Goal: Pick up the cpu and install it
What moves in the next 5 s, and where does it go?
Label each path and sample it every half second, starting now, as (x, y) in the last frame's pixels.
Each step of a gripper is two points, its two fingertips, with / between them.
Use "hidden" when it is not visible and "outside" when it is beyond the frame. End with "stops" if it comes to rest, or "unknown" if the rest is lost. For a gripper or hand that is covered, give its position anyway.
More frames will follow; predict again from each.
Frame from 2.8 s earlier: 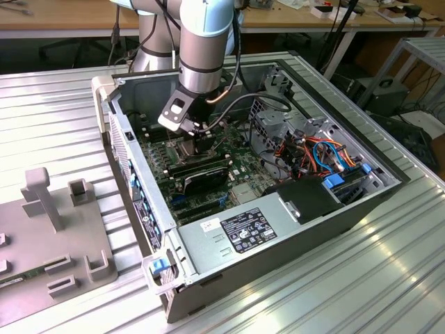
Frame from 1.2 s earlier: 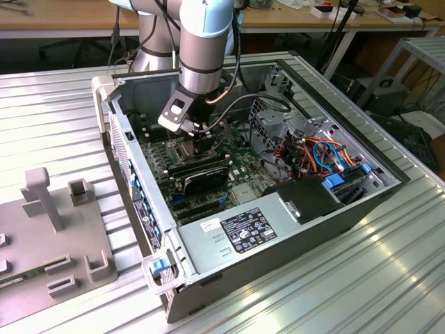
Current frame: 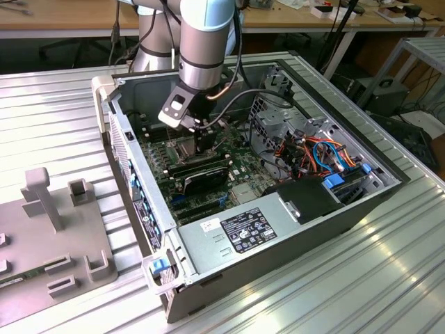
gripper: (199, 153)/(188, 136) (199, 152)/(189, 135) (199, 151)/(189, 134) (200, 148)/(189, 131) (200, 149)/(189, 131) (200, 149)/(189, 132) (197, 146)/(191, 136) (195, 142)/(194, 141) stops

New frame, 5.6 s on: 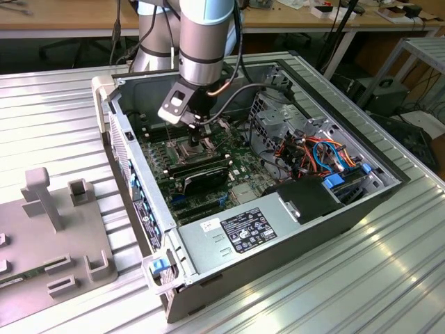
gripper: (194, 144)/(194, 144) (193, 145)/(193, 144) (193, 145)/(193, 145) (193, 146)/(193, 146) (193, 146)/(193, 146) (193, 146)/(193, 146) (193, 147)/(193, 146) (193, 146)/(193, 146) (194, 141)/(194, 141) (195, 138)/(195, 137) (195, 134)/(195, 134)

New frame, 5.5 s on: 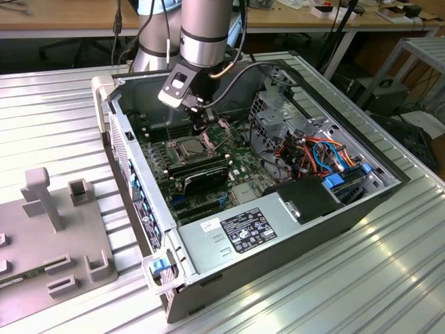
gripper: (196, 134)/(195, 133) (196, 132)/(196, 131) (196, 132)/(196, 131) (196, 131)/(196, 131) (196, 130)/(196, 130) (196, 129)/(196, 129) (197, 129)/(197, 129) (201, 128)/(201, 128) (207, 127)/(207, 127) (212, 126)/(211, 126) (218, 125)/(218, 125)

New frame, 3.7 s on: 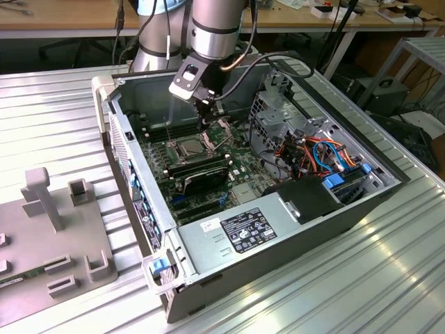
gripper: (204, 128)/(204, 128) (209, 127)/(209, 127) (214, 126)/(214, 126) (221, 124)/(221, 124) (227, 123)/(227, 123) (233, 122)/(233, 121) (236, 121)/(236, 121) (236, 124)/(235, 123) (235, 127)/(234, 127) (234, 127)/(234, 127) (230, 128)/(230, 128)

